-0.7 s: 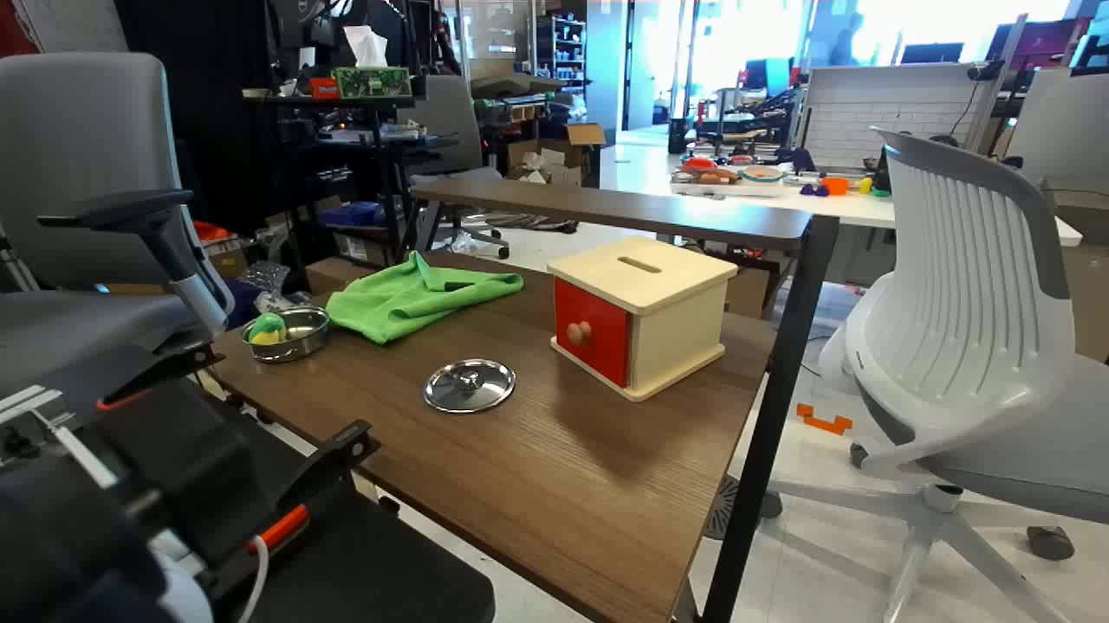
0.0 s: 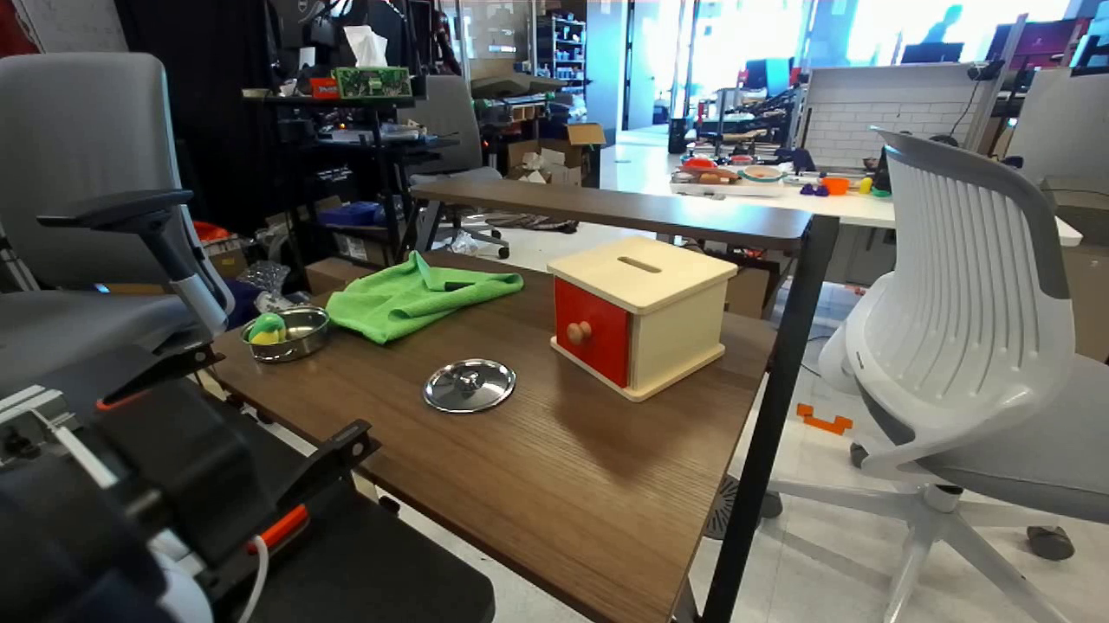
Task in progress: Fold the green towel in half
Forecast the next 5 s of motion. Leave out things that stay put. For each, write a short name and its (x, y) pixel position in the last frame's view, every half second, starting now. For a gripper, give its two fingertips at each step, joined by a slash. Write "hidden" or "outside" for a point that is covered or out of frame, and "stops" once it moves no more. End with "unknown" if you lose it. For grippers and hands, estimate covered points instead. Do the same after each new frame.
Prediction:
gripper: outside outside (259, 82)/(201, 84) (315, 162)/(263, 158) (344, 211)/(296, 202) (354, 253)/(308, 241) (361, 266)/(316, 254) (372, 272)/(330, 261) (372, 279)/(339, 270) (362, 281)/(353, 279) (358, 273)/(357, 273)

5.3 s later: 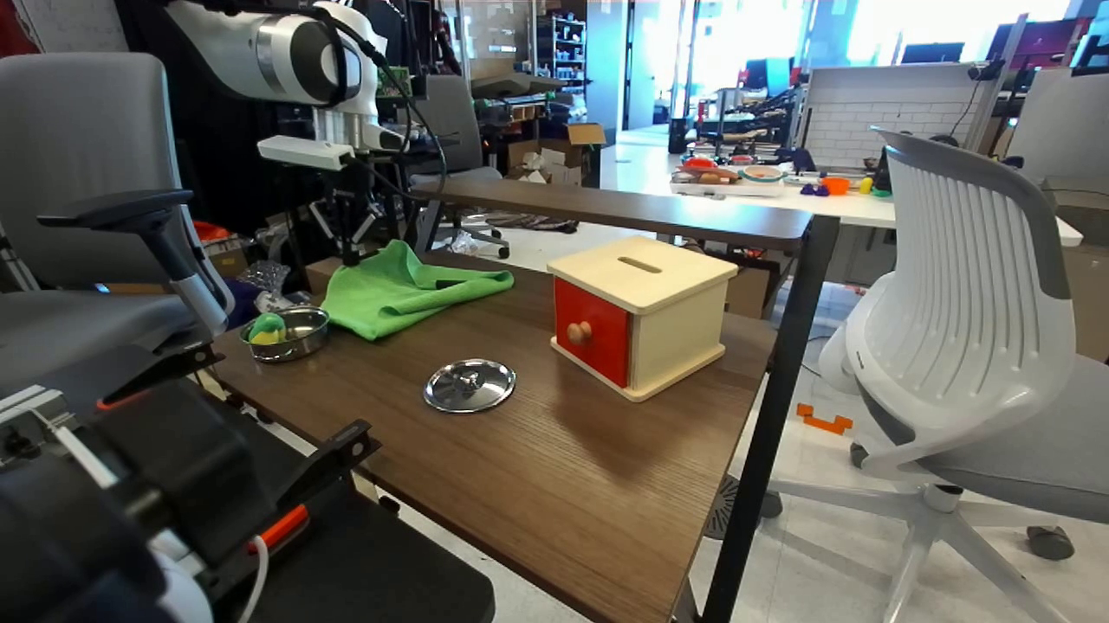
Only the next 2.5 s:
green towel: (402, 291) (405, 286) (411, 286) (419, 294) (421, 301) (423, 303)
gripper: (354, 264)/(353, 264) (373, 247)/(372, 247) (415, 238)/(414, 237) (430, 262)/(429, 262) (444, 291)/(443, 291) (458, 288)/(433, 281)

